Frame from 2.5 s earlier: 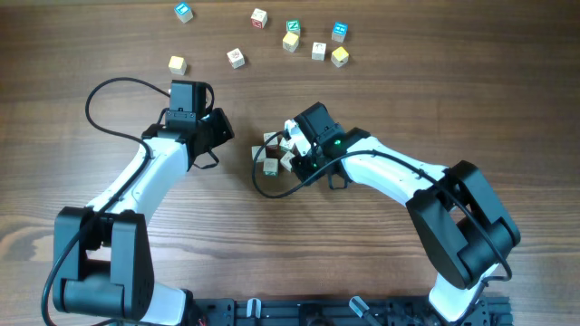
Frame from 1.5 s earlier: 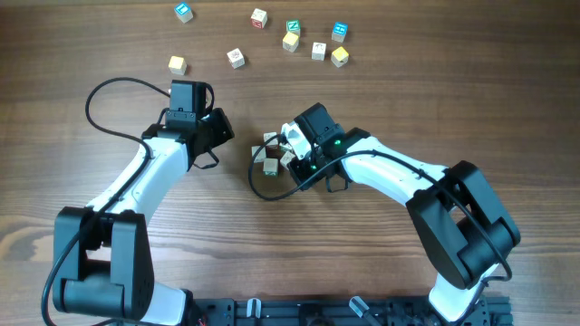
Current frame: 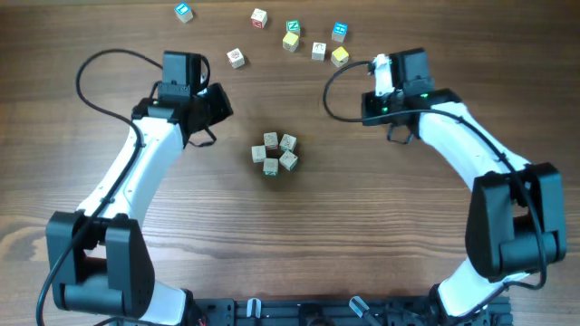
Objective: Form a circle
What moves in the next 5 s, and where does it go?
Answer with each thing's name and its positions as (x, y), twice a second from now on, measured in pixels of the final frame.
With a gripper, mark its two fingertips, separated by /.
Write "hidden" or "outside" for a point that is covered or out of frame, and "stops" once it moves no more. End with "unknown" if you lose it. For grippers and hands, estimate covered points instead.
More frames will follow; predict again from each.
robot's left gripper: (221, 106)/(221, 106) (224, 119)/(225, 119) (225, 121)/(225, 121) (225, 121)/(225, 121) (225, 121)/(225, 121) (225, 121)/(225, 121) (225, 121)/(225, 121) (225, 121)/(225, 121) (220, 121)/(220, 121) (194, 132)/(232, 117) (193, 130)/(232, 115)
robot's right gripper: (365, 107)/(366, 107) (316, 111)/(318, 110) (309, 146)/(310, 146) (302, 152)/(302, 152) (294, 151)/(294, 151) (294, 150)/(294, 150) (293, 148)/(294, 148) (293, 148)/(293, 147) (296, 143)/(299, 142) (334, 112)/(368, 103) (334, 112)/(368, 103)

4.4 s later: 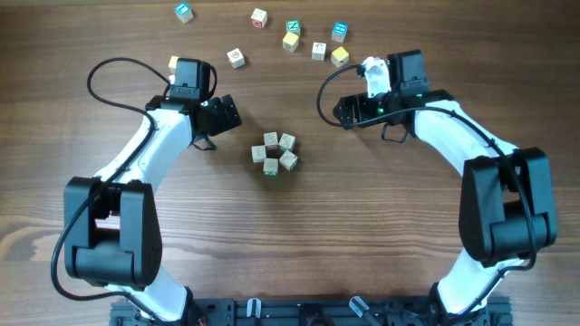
robot's left gripper: (194, 132)/(232, 117) (194, 132)/(232, 117) (140, 99)/(190, 79) (142, 164)/(177, 142) (132, 171)/(165, 156) (126, 164)/(159, 156) (147, 180)/(181, 166) stops
robot's right gripper: (335, 112)/(368, 103) (334, 112)/(367, 103) (334, 112)/(368, 103) (335, 112)/(368, 103) (335, 112)/(368, 103) (335, 112)/(368, 103) (335, 112)/(368, 103) (335, 112)/(368, 103) (337, 105)/(372, 95) (359, 164)/(393, 140) (377, 199)/(414, 187)

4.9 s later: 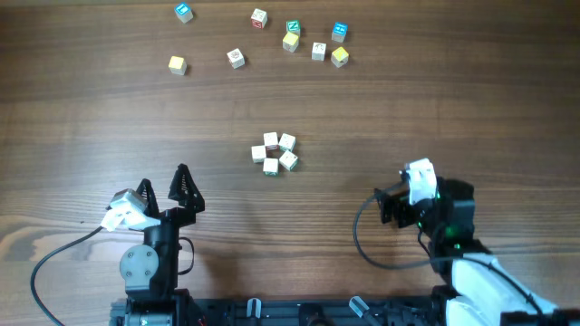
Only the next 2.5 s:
robot's right gripper: (376, 191)/(413, 178) (382, 192)/(421, 179) (392, 178)/(440, 160) stops

